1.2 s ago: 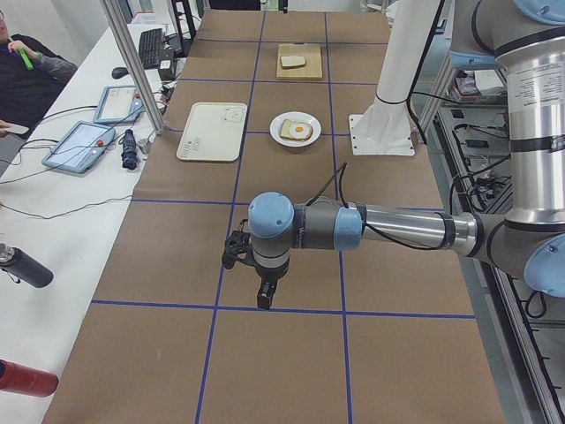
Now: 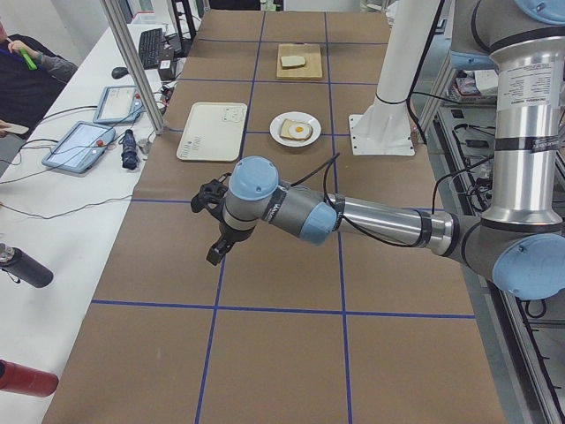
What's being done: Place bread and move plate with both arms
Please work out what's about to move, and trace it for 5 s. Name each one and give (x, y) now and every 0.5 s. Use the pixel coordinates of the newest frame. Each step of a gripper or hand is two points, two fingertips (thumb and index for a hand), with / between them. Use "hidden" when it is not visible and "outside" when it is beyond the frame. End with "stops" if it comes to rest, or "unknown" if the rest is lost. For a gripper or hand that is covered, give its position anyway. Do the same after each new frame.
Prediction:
plain bread slice: (293, 62) (293, 62) (293, 62) (293, 62) (293, 62) (293, 62) (293, 61) (293, 61) (291, 56) (289, 50) (281, 49)
robot's left gripper: (218, 260)/(239, 236) (215, 247)/(238, 223) (220, 250)/(240, 225) (220, 250)/(240, 225) (221, 250)/(241, 226) stops
robot's right gripper: (279, 12)/(277, 5) (278, 14)/(275, 7) (282, 27)/(281, 22) (288, 47)/(288, 42) (287, 58)/(287, 54) (287, 60)/(287, 58) (288, 60)/(288, 60) (287, 57)/(287, 56) (285, 44)/(285, 44) (283, 39)/(283, 39) (278, 38)/(278, 38)

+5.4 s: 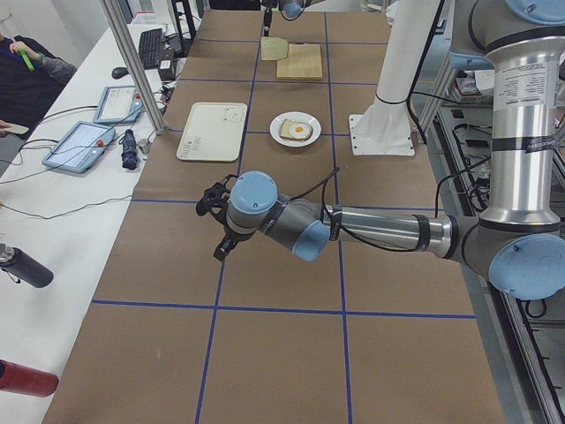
plain bread slice: (274, 49) (274, 72) (282, 94) (295, 115) (299, 123) stops
robot's left gripper: (224, 253)/(243, 228) (224, 253)/(243, 228) (224, 254)/(243, 229) (224, 255)/(243, 230) (224, 255)/(243, 230) (224, 254)/(243, 229) (224, 254)/(244, 229) (224, 252)/(242, 226) (225, 224)/(237, 198) (238, 185)/(245, 160) (263, 165)/(267, 142)
robot's right gripper: (267, 37)/(267, 37) (264, 56)/(264, 56) (279, 87)/(279, 87) (294, 106)/(294, 106) (293, 112)/(293, 112) (292, 113)/(292, 113) (288, 109)/(288, 109) (271, 87)/(274, 84) (255, 62)/(256, 54) (259, 30)/(256, 21) (279, 13)/(275, 4)

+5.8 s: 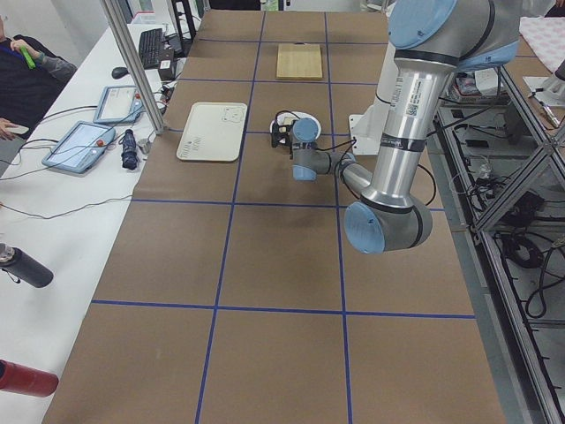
plain bread slice: (298, 125) (298, 125) (298, 125) (298, 125) (298, 125) (298, 122) (296, 120) (292, 116) (288, 113) (273, 110) (244, 106)
white round plate: (295, 129) (295, 129) (295, 129) (295, 129) (295, 128) (296, 126) (295, 123) (291, 120) (287, 117) (272, 114) (243, 112)
bread slice with fried egg: (296, 131) (296, 131) (296, 131) (296, 131) (296, 130) (296, 128) (295, 125) (291, 122) (287, 119) (273, 116) (243, 114)
human hand on the left: (19, 126)/(16, 136) (19, 126)/(16, 136) (19, 126)/(16, 136) (19, 126)/(16, 136) (21, 115)/(20, 125) (24, 86)/(31, 95) (25, 70)/(37, 79) stops
human hand on the right: (19, 49)/(11, 48) (19, 49)/(11, 48) (20, 49)/(12, 48) (20, 49)/(12, 48) (20, 52)/(12, 50) (20, 60)/(12, 57) (19, 64)/(11, 61) (17, 62)/(9, 61) stops
robot's left gripper: (292, 152)/(293, 132) (296, 149)/(296, 136) (297, 148)/(297, 140) (303, 148)/(303, 141) (304, 146)/(304, 140) (305, 143)/(305, 139) (306, 142)/(306, 140) (306, 138)/(306, 136) (302, 131)/(302, 129) (288, 121)/(288, 120) (262, 117)/(262, 116)

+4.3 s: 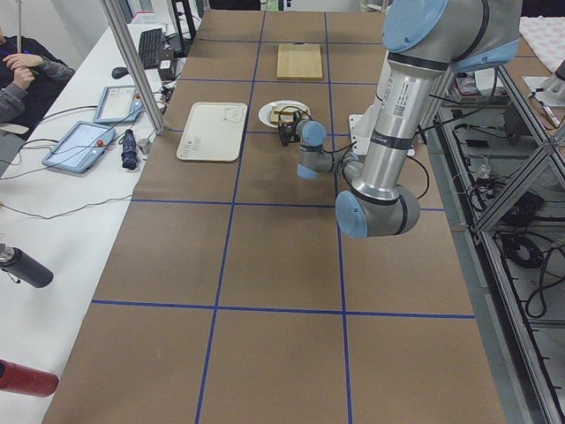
plain bread slice: (285, 111) (255, 108) (228, 109) (211, 117) stops
white round plate: (284, 115) (255, 113) (228, 115) (212, 124) stops
bread slice with fried egg: (285, 117) (255, 114) (228, 117) (211, 125) stops
robot's left gripper: (295, 125)/(295, 124) (274, 118)/(274, 117) (243, 119)/(243, 118) (229, 125)/(229, 124) (229, 121)/(228, 120) (241, 126)/(232, 112) (256, 125)/(248, 106) (258, 145)/(258, 124) (242, 183)/(251, 163) (226, 245)/(243, 227) (235, 304)/(253, 278)

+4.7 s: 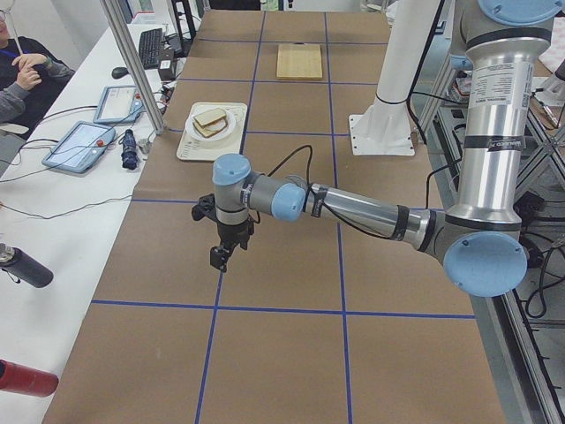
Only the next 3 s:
robot's left gripper: (224, 271)/(244, 250) (247, 323)/(262, 293) (253, 322)/(266, 290) (258, 320)/(270, 289) (260, 320)/(272, 288) (261, 321)/(274, 289) (264, 323)/(276, 291)

